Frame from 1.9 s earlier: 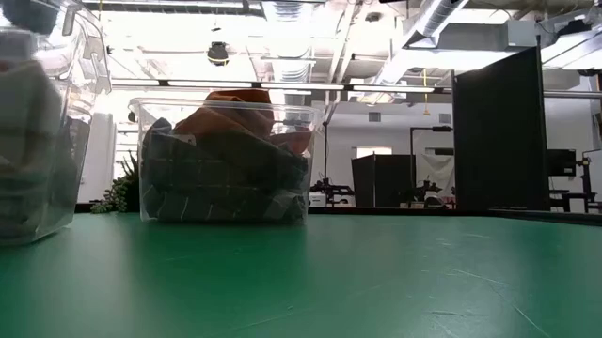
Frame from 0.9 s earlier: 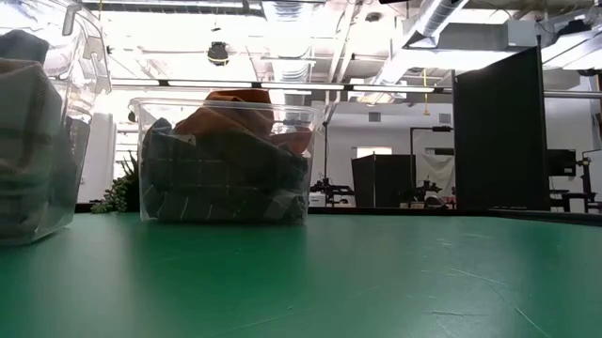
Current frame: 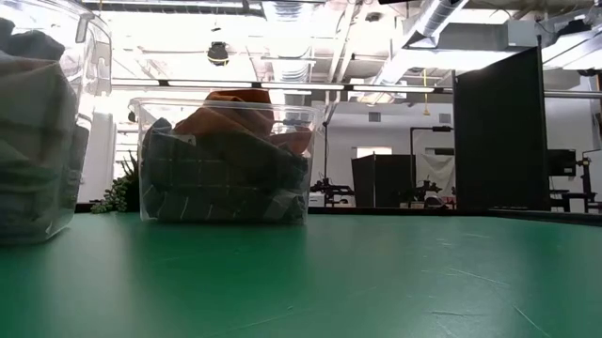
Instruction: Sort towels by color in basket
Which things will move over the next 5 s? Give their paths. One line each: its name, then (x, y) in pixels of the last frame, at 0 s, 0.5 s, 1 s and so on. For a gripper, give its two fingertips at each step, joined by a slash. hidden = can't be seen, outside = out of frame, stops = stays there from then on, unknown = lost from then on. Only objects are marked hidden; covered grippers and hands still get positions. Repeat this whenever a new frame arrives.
robot's left gripper: outside outside outside outside outside outside outside outside (180, 18)/(173, 10) (158, 69)/(151, 62) (143, 81)/(131, 73)
robot's right gripper: outside outside outside outside outside outside outside/(384, 1) (397, 25)/(402, 42) (428, 47)/(431, 64) (445, 76)/(446, 91) (448, 88)/(448, 104)

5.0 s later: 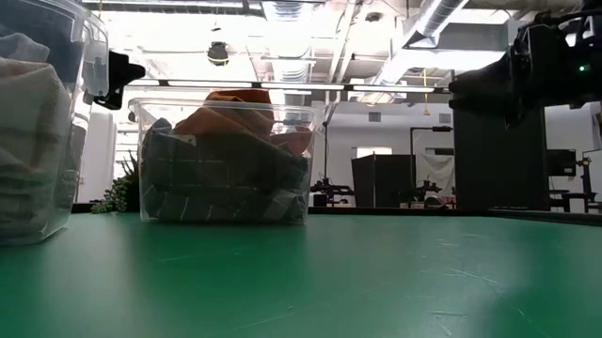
robot's right gripper: (448, 88)/(448, 104) (449, 102)/(449, 114) (456, 138)/(455, 142) (458, 146)/(457, 149) stops

